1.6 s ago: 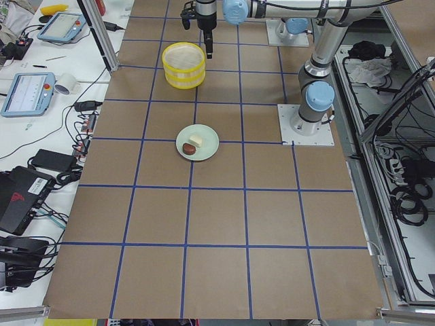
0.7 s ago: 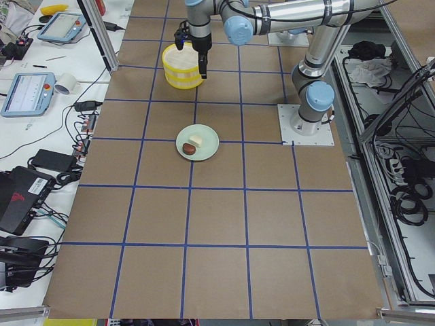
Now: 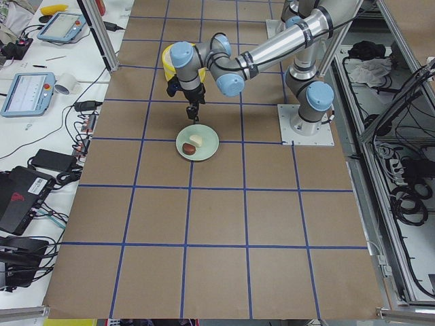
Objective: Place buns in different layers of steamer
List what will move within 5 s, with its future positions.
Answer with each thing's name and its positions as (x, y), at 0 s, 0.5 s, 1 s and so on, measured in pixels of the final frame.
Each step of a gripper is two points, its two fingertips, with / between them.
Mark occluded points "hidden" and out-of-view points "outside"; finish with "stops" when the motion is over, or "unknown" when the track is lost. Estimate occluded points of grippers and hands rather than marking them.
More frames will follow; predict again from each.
white bun: (196, 141) (196, 141) (196, 141) (196, 141) (196, 141) (192, 138) (187, 131) (187, 113) (186, 95) (185, 80) (183, 67)
yellow steamer layer: (184, 60) (184, 60) (184, 60) (184, 60) (184, 60) (184, 60) (184, 57) (187, 46) (189, 36) (193, 23) (197, 8)
robot's left gripper: (198, 120)/(203, 104) (191, 136)/(197, 122) (192, 141)/(198, 127) (194, 143)/(200, 130) (195, 143)/(200, 133) (195, 141)/(196, 138) (187, 131)/(187, 129) (186, 109)/(187, 108) (186, 93)/(186, 92) (187, 79)/(187, 78) (185, 66)/(185, 65)
robot's right gripper: outside outside outside (188, 15)/(194, 7) (186, 43)/(190, 33) (186, 51)/(189, 42) (187, 53)/(188, 46) (188, 48)/(188, 47) (192, 39)/(192, 38) (196, 16)/(196, 15) outside

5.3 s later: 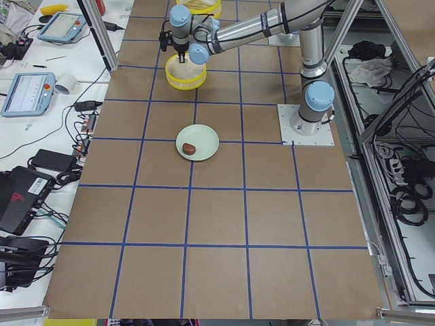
white bun: (182, 61) (183, 64) (184, 69) (184, 71) hidden hidden hidden hidden hidden hidden hidden
yellow steamer layer: (199, 3) (199, 5) (199, 3) (199, 2) (196, 10) (190, 27) (184, 44) (182, 54) (183, 56) stops
robot's left gripper: (182, 62)/(182, 61) (184, 64)/(183, 62) (184, 63)/(183, 52) (184, 65)/(182, 51) (184, 75)/(184, 61) (186, 95)/(188, 81) (192, 120)/(196, 105) (195, 139)/(200, 123) (187, 150)/(193, 135) (185, 153)/(191, 138) (185, 153)/(191, 138)
robot's right gripper: outside outside outside outside outside (189, 15)/(190, 14) (186, 37)/(187, 36) (187, 46)/(188, 45) stops

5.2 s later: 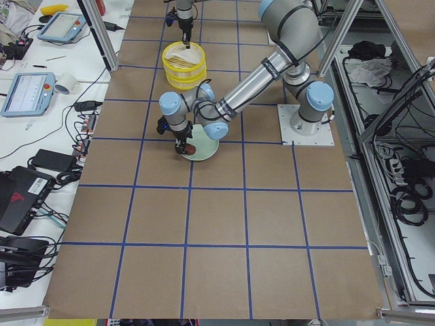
brown bun: (189, 149) (188, 147) (187, 137) (185, 118) (184, 95) (184, 70) (183, 52) (183, 52) (183, 52) (181, 57) (182, 63)
robot's left gripper: (185, 153)/(191, 138) (186, 151)/(190, 142) (184, 142)/(185, 139) (182, 121)/(183, 119) (183, 92)/(183, 90) (182, 63)/(182, 61) (182, 53)/(182, 52) (182, 55)/(182, 54) (183, 59)/(181, 51) (183, 60)/(180, 45) (183, 58)/(180, 43)
robot's right gripper: (188, 48)/(188, 47) (188, 49)/(188, 48) (188, 50)/(189, 48) (186, 49)/(189, 41) (185, 26)/(189, 17) outside outside stops

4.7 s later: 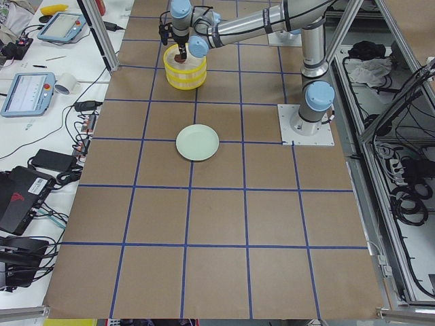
robot's left gripper: (183, 59)/(180, 45) (184, 59)/(181, 45) (188, 63)/(186, 49) (190, 71)/(188, 58) (196, 74)/(194, 62) (198, 74)/(195, 63) (199, 70)/(198, 59) stops

